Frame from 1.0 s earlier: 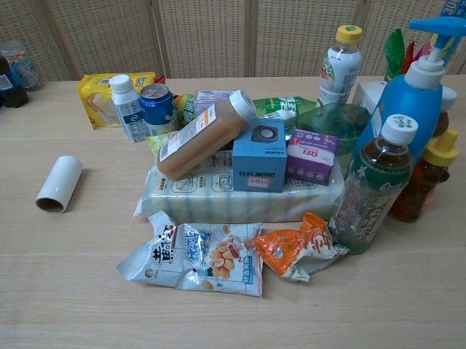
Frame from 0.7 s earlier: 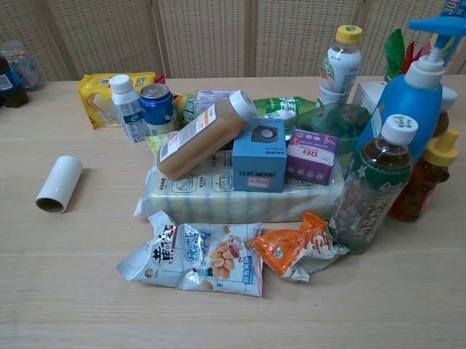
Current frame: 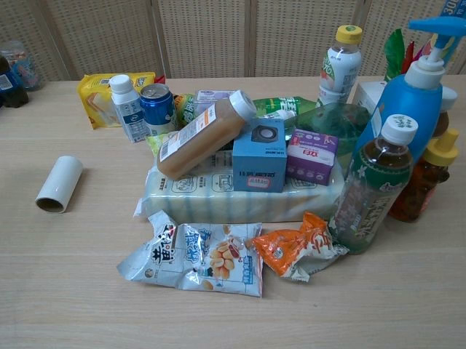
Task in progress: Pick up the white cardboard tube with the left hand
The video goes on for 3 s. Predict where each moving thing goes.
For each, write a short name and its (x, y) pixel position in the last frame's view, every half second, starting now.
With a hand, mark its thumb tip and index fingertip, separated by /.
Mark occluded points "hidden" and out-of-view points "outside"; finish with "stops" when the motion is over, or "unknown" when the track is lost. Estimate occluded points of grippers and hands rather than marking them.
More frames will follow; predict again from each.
white cardboard tube: (60, 184) (60, 184) (68, 181) (79, 178) (84, 176) (68, 163) (38, 83)
left robot hand: outside (1, 182)/(46, 136) (51, 185)/(94, 143) (60, 191)/(103, 152) (77, 194)/(109, 163) (71, 178)/(86, 150) (45, 103)/(48, 60)

